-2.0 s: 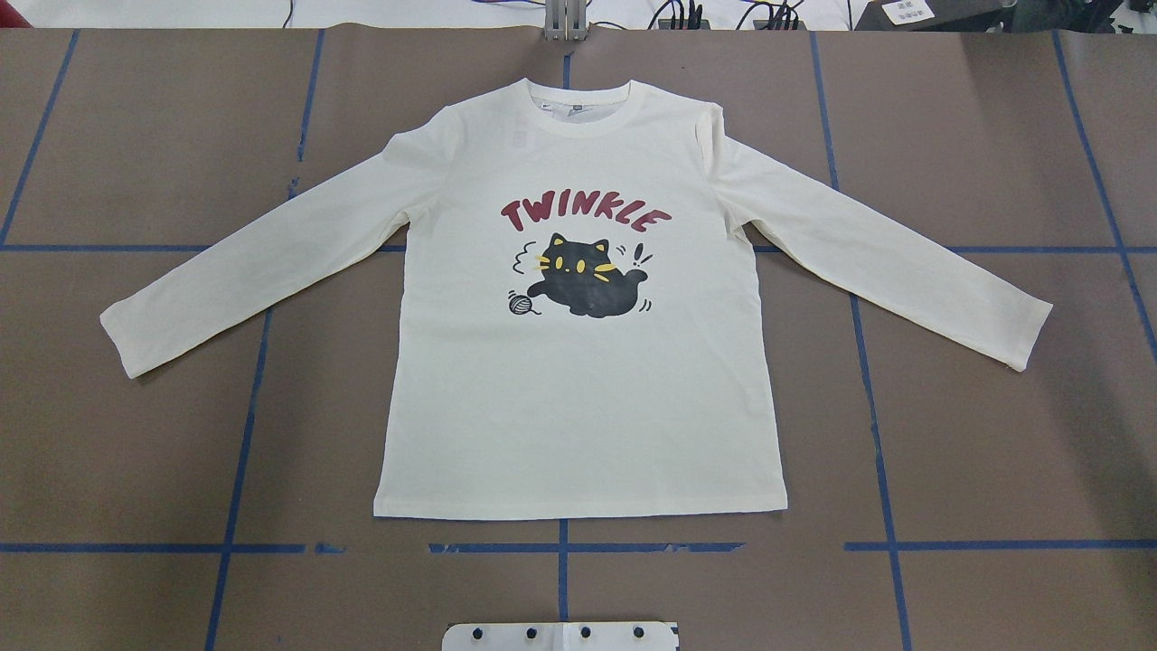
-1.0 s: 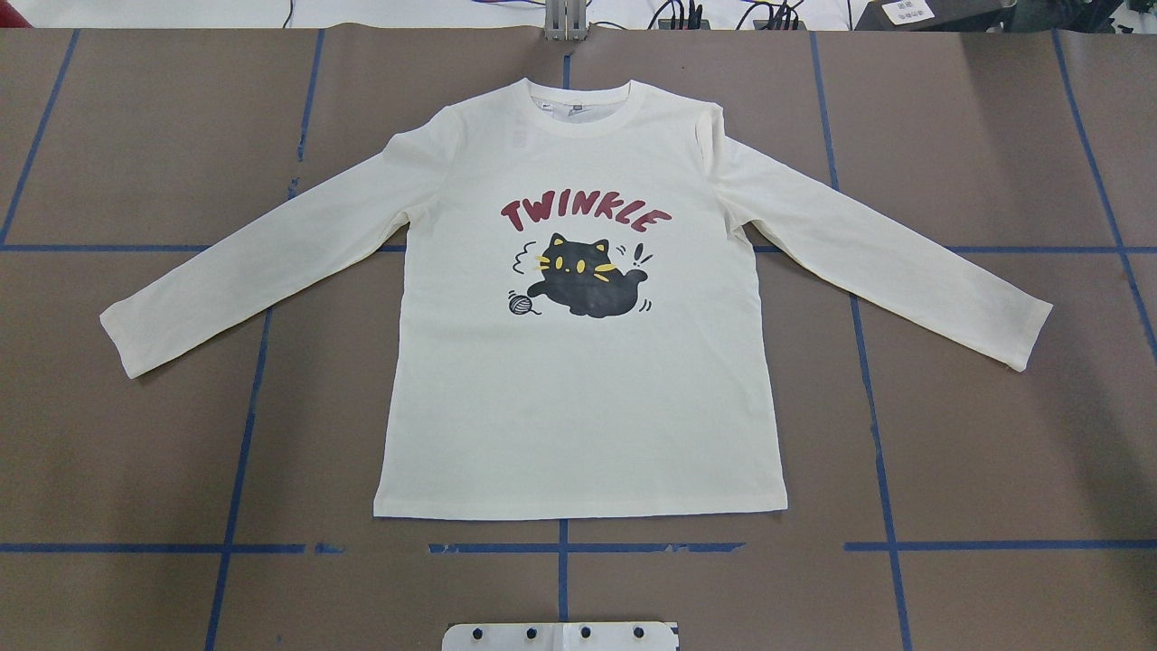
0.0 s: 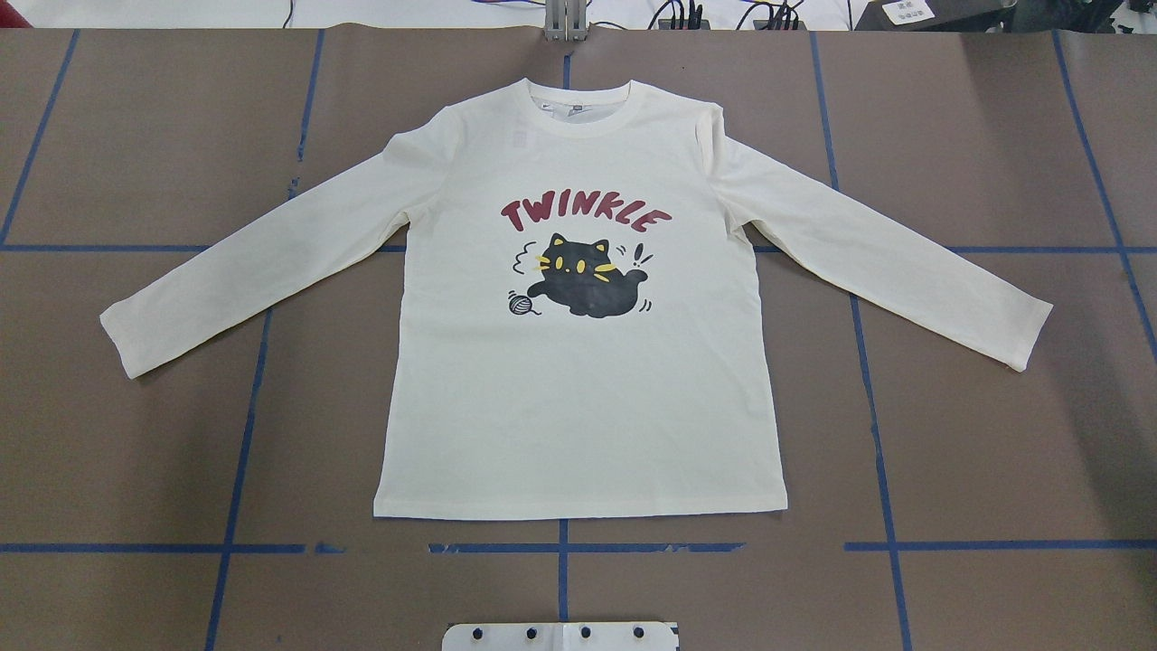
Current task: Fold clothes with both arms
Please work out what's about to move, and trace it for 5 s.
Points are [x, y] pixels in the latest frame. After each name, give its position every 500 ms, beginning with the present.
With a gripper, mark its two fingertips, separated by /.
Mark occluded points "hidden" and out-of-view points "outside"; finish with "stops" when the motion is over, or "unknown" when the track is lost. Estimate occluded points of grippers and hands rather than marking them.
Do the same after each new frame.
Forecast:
white long-sleeve cat shirt: [578, 298] [578, 298] [578, 298] [578, 298] [578, 298] [578, 298] [578, 298] [578, 298] [573, 298] [566, 297] [555, 294]
robot's right gripper: outside [1112, 240]/outside [1049, 272]/[1106, 275] [1035, 297]/[1079, 299] [1023, 299]/[1063, 300] [1019, 298]/[1056, 299] [1023, 297]/[1042, 298] [1020, 290]/[1021, 290] [969, 234]/[969, 234] [875, 138]/[876, 138] [721, 29]/[722, 30]

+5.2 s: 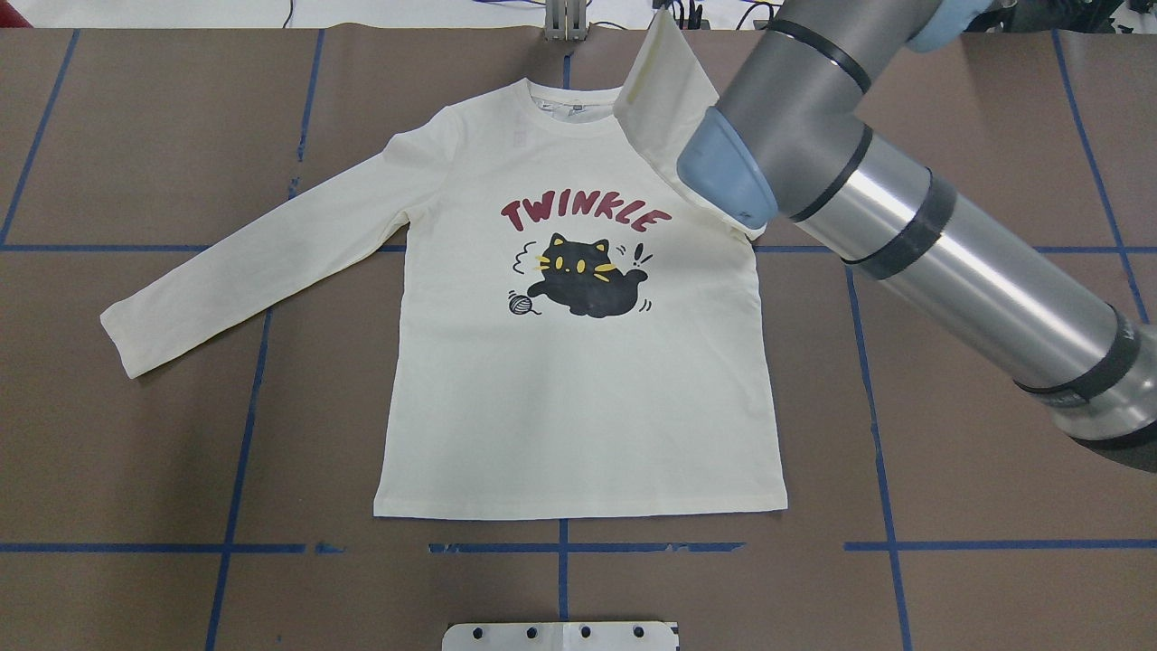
robot's left gripper: outside outside outside outside outside outside outside/[30, 253] [83, 293]/[131, 328] [107, 335]/[152, 368] [105, 348]/[139, 372] [107, 354]/[139, 376]
robot's right gripper: [652, 3]/[653, 4] [528, 92]/[529, 93] [469, 133]/[470, 133] [424, 123]/[453, 130] [434, 74]/[507, 87] [576, 52]/[658, 54] [821, 91]/[898, 73] [1008, 147]/[1074, 120] [1047, 168]/[1113, 141] stops

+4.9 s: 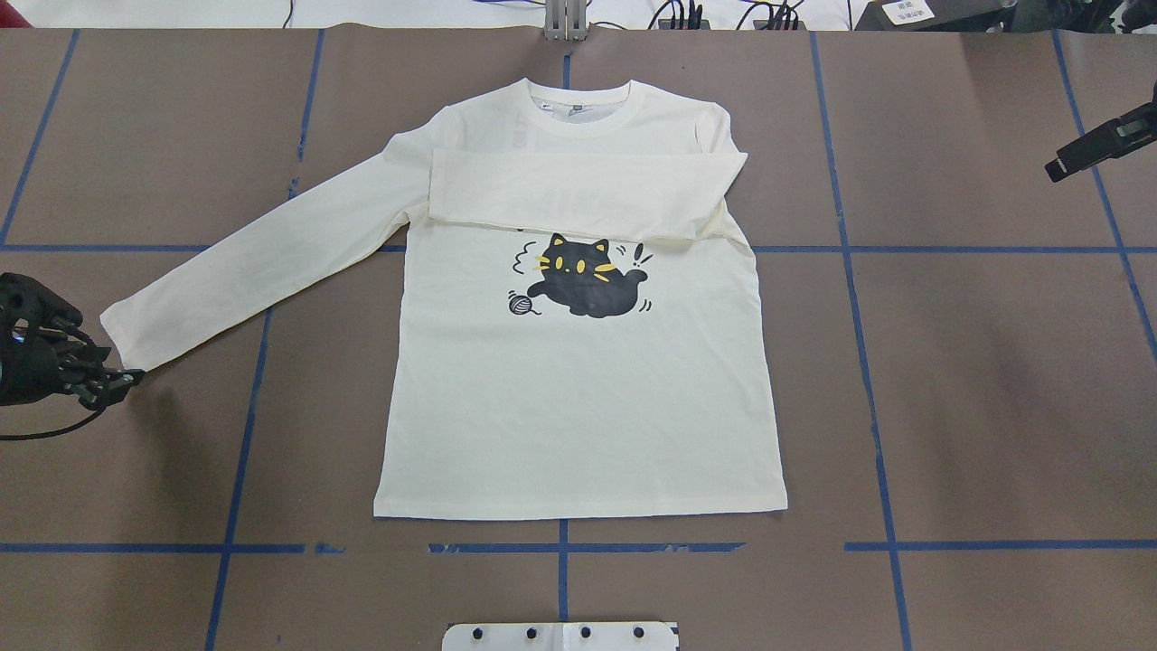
white long-sleeve cat shirt: [546, 302] [546, 302] [546, 302] [548, 302] [554, 302] [563, 302] [570, 302] [578, 305] stops
robot's left gripper: [106, 353]/[139, 376] [113, 358]/[141, 378] [117, 359]/[141, 377] [130, 362]/[131, 362] [166, 300]/[167, 300] [265, 184]/[265, 185] [418, 86]/[419, 86] [581, 119]/[581, 119] [661, 197]/[662, 197] [698, 209]/[703, 211] [672, 194]/[723, 204]

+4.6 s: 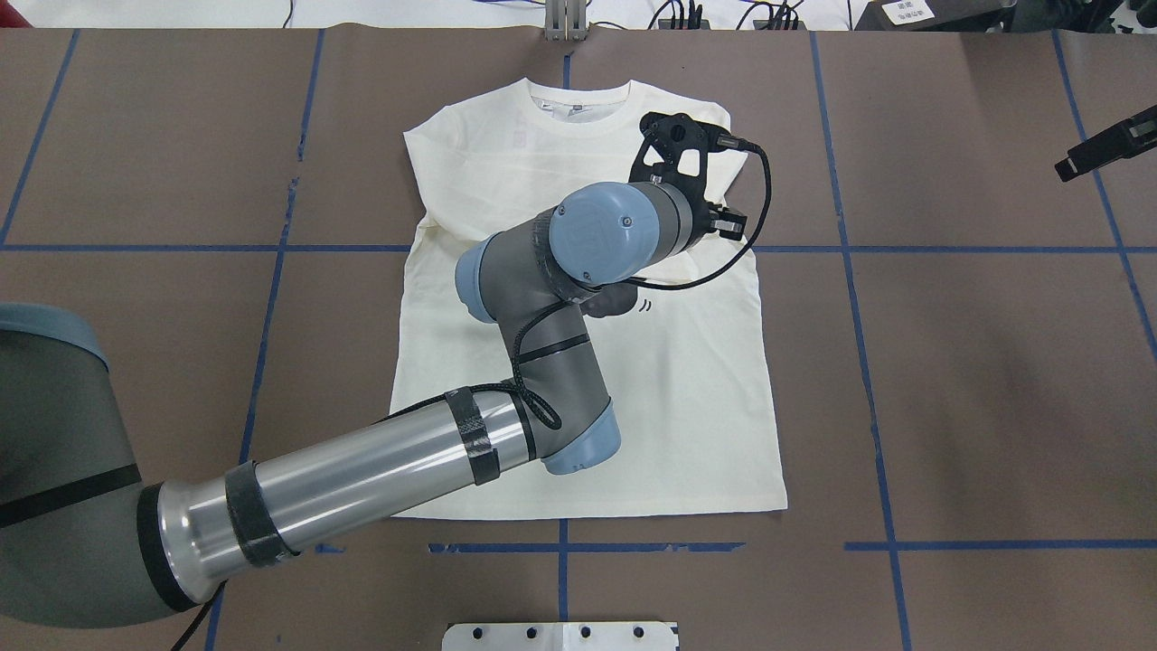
robot's left gripper: [697, 206]/[713, 210] [641, 192]/[707, 205] [458, 178]/[523, 207] [297, 166]/[357, 208] [258, 164]/[317, 206] stops
robot's right gripper: [1062, 173]/[1129, 145] [1032, 159]/[1097, 130] [879, 150]/[945, 127] [721, 197]/[791, 174] [621, 223]/[685, 197] [593, 241]/[645, 218] [593, 249]/[636, 228] [600, 256]/[638, 237] [609, 259]/[638, 244] [608, 265]/[635, 251] [622, 261]/[623, 261]

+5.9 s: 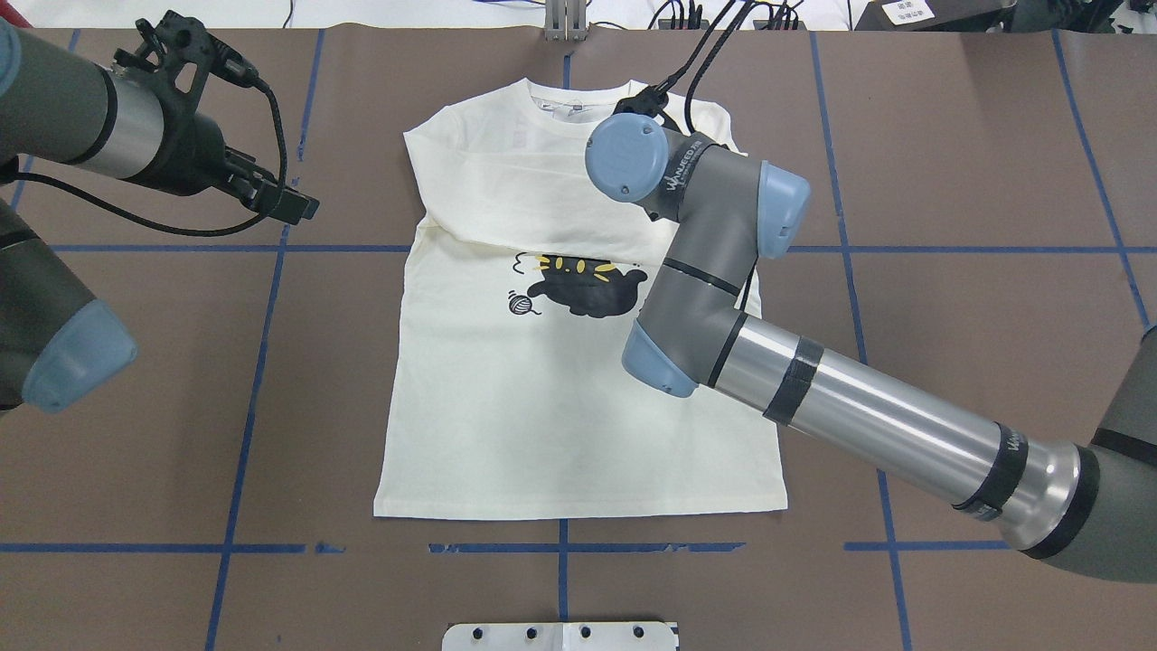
robot's left gripper: [253, 168]/[312, 209] [253, 167]/[312, 208] [254, 168]/[313, 208] [259, 174]/[324, 204] [299, 243]/[367, 253] [357, 350]/[414, 337] [371, 434]/[409, 418] [367, 472]/[402, 458] [367, 490]/[402, 478] [373, 502]/[405, 492] [374, 508]/[405, 498]
robot's right gripper: [701, 192]/[702, 192] [725, 185]/[726, 184] [690, 183]/[727, 161] [674, 195]/[743, 187] [713, 286]/[777, 303] [753, 371]/[811, 405] [755, 395]/[805, 435] [743, 395]/[795, 437] [741, 395]/[795, 438] [738, 401]/[792, 443] [736, 404]/[790, 446]

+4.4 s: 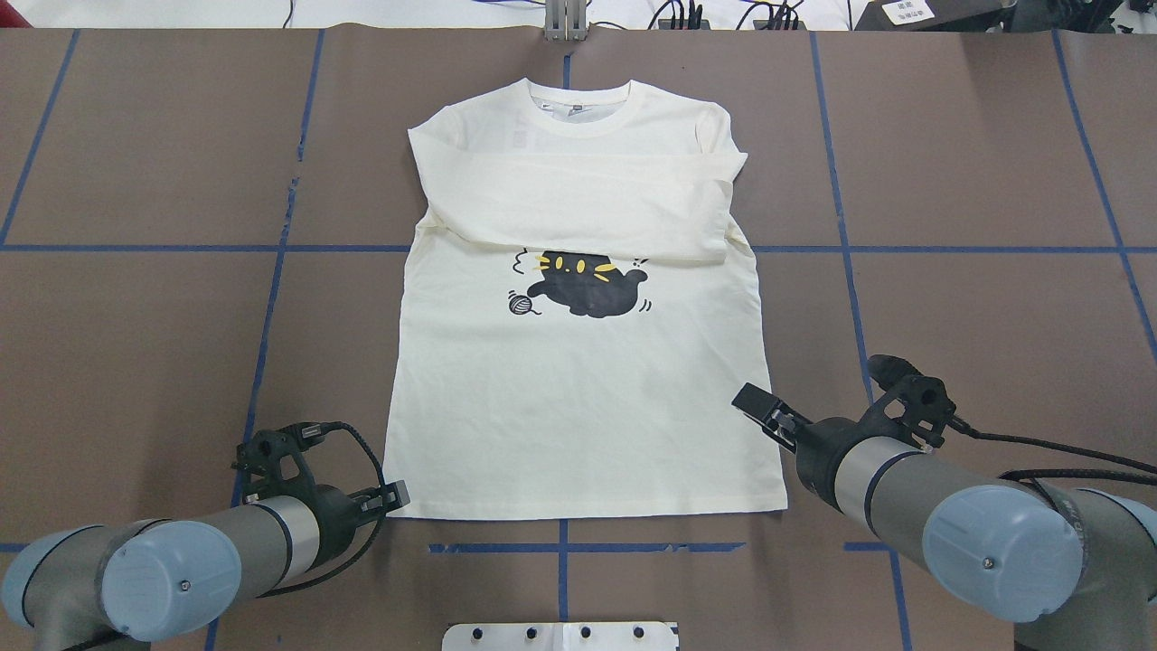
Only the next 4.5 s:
robot's left gripper: [371, 500]/[405, 488] [374, 506]/[405, 496] [373, 509]/[404, 499] [372, 510]/[403, 500] [384, 508]/[398, 503] [391, 503]/[392, 503] [403, 490]/[403, 489] [404, 481]/[405, 481] stops
robot's right gripper: [739, 399]/[793, 441] [736, 403]/[791, 445] [734, 407]/[789, 448] [733, 409]/[787, 451] [730, 412]/[784, 453] [728, 416]/[783, 456] [740, 440]/[793, 478] [741, 473]/[794, 510] [762, 496]/[809, 526] [763, 504]/[803, 529]

